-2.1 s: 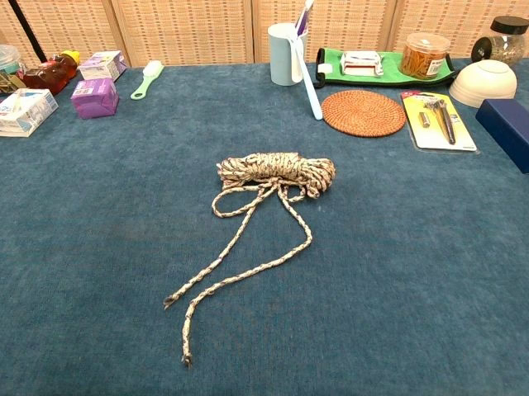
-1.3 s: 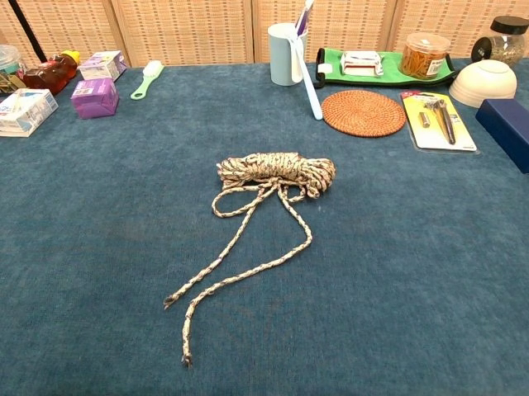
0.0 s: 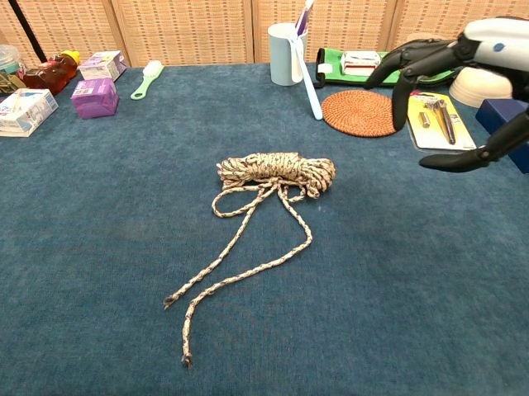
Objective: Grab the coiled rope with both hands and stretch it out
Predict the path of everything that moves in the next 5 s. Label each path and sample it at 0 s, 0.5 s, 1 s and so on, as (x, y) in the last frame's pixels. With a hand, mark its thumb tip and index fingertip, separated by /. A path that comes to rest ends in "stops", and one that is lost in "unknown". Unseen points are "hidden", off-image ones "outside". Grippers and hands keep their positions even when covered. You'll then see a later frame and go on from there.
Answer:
right robot hand: (421, 163)/(398, 128) (352, 190)/(336, 171) (322, 210)/(303, 196) (309, 239)/(291, 229) (300, 250)/(286, 240) (299, 254)/(286, 247) (301, 260)/(291, 254) (297, 261)/(289, 256) (296, 262)/(290, 258) (300, 257)/(295, 253) (317, 242)/(313, 237)

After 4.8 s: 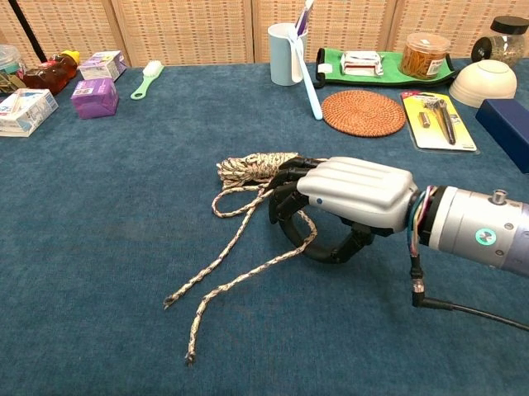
coiled beige speckled rope: (263, 205) (267, 202) (271, 201) (276, 202) (278, 202) (279, 201) (281, 201) (282, 201) (283, 201) (286, 202) (288, 203)
left robot hand: outside outside (30, 149)/(49, 146) (125, 187)/(141, 187) (178, 225)/(196, 224) (193, 247)/(224, 238) (207, 264)/(225, 260) (211, 265)/(228, 260) (211, 266)/(227, 261) (212, 269)/(227, 263) (216, 269)/(224, 266)
right robot hand: (304, 250)/(300, 245) (333, 233)/(329, 228) (351, 233)/(347, 227) (365, 230)/(362, 225) (368, 234)/(364, 228) (371, 232)/(368, 226) (375, 230)/(372, 225) (377, 229)/(374, 224) (379, 228)/(376, 223) stops

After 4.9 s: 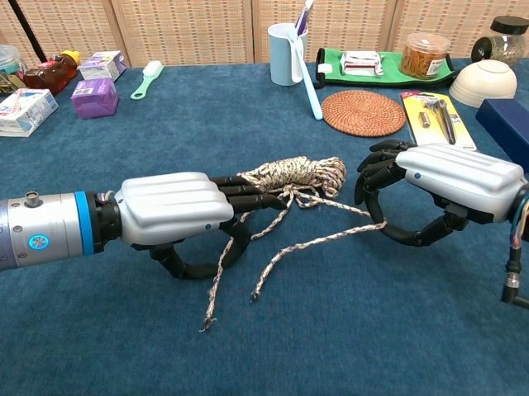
coiled beige speckled rope: (288, 203) (288, 203) (288, 203) (289, 202) (289, 200) (287, 194) (281, 186) (273, 177) (270, 171) (265, 167) (248, 157)
left robot hand: (217, 269)/(224, 266) (216, 270)/(222, 267) (215, 270)/(220, 267) (216, 269)/(221, 266) (209, 255)/(213, 251) (184, 222)/(188, 217) (143, 184)/(148, 180) (83, 146)/(88, 141) (22, 112)/(24, 106) outside outside
right robot hand: (382, 227)/(379, 222) (382, 227)/(379, 222) (383, 227)/(379, 222) (384, 226)/(381, 221) (385, 224)/(382, 218) (387, 207)/(384, 201) (401, 179)/(398, 173) (425, 150)/(423, 143) (455, 127)/(454, 119) (484, 113)/(483, 105) (507, 104)/(507, 97)

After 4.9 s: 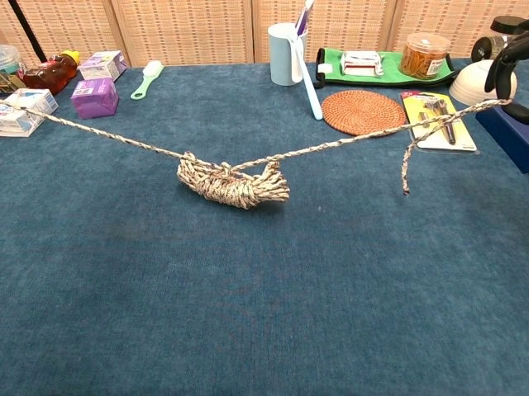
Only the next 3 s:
coiled beige speckled rope: (248, 161) (249, 140) (261, 142) (275, 150) (269, 148) (262, 176) (262, 177)
left robot hand: outside outside outside outside (17, 85)/(20, 78) (59, 129)/(88, 46) (0, 106)/(7, 26)
right robot hand: (503, 106)/(503, 98) (521, 99)/(521, 91) (519, 97)/(519, 89) (513, 97)/(513, 89) (465, 90)/(464, 81) (460, 119)/(446, 46) (527, 99)/(521, 31)

